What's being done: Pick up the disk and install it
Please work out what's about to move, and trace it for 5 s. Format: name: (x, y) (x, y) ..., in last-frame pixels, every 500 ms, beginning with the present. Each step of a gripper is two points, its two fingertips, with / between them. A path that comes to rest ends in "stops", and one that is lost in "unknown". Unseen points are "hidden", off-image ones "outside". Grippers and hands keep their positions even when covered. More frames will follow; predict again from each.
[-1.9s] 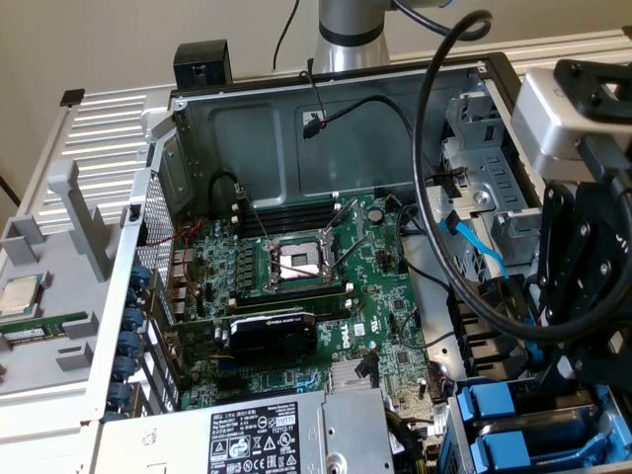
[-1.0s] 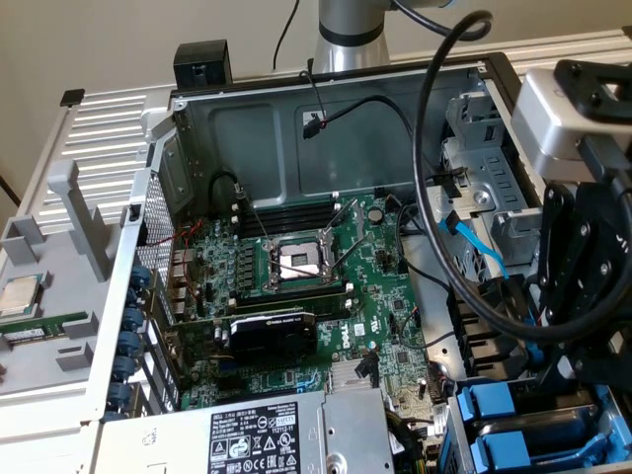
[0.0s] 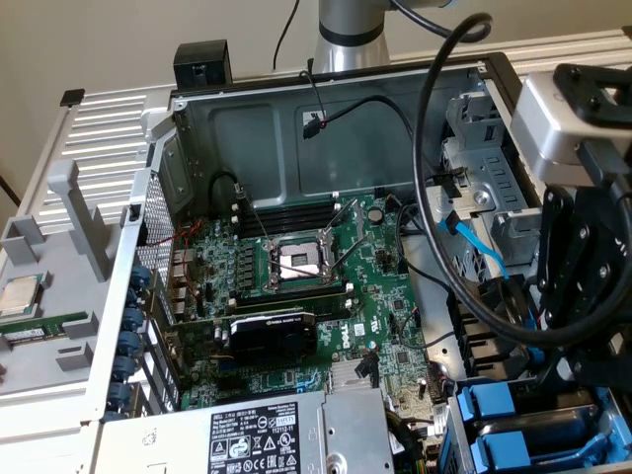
SATA power cable: (544, 334) (544, 334) (544, 335) (544, 335) (544, 335) (544, 334) (545, 332) (546, 330) (548, 328) (553, 324) (558, 321)
robot gripper: (533, 381)/(540, 395) (533, 382)/(540, 396) (533, 382)/(540, 396) (533, 382)/(540, 396) (533, 380)/(541, 398) (531, 375)/(544, 401) (529, 367)/(549, 405) (530, 360)/(552, 404) (531, 352)/(555, 401) (538, 343)/(559, 391) (543, 331)/(566, 382)

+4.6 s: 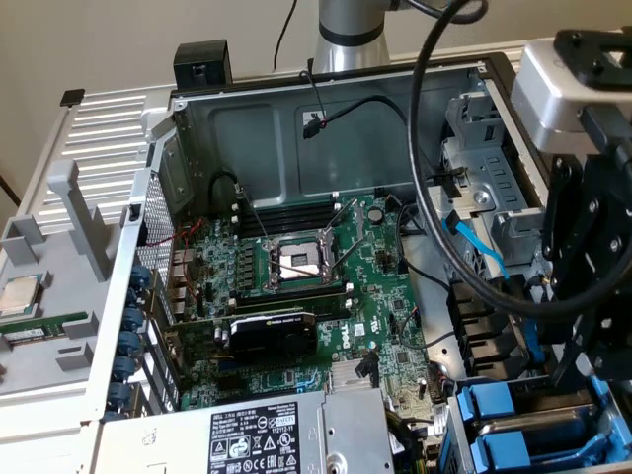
robot gripper: (539, 341)/(561, 389) (544, 329)/(568, 380) (549, 317)/(574, 369) (555, 305)/(580, 358) (560, 293)/(585, 344) (564, 278)/(590, 327) (565, 276)/(591, 323) (565, 276)/(591, 323) (562, 277)/(588, 324) (553, 279)/(579, 327) (543, 284)/(568, 332)

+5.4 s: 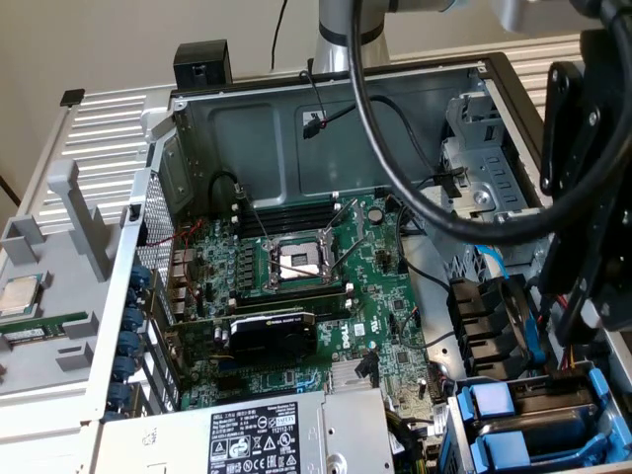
robot gripper: (545, 292)/(569, 342) (542, 308)/(564, 359) (537, 323)/(559, 374) (530, 336)/(552, 387) (525, 351)/(545, 402) (523, 360)/(542, 411) (519, 368)/(539, 421) (519, 371)/(538, 423) (518, 374)/(538, 426) (517, 377)/(537, 429) (517, 381)/(537, 433)

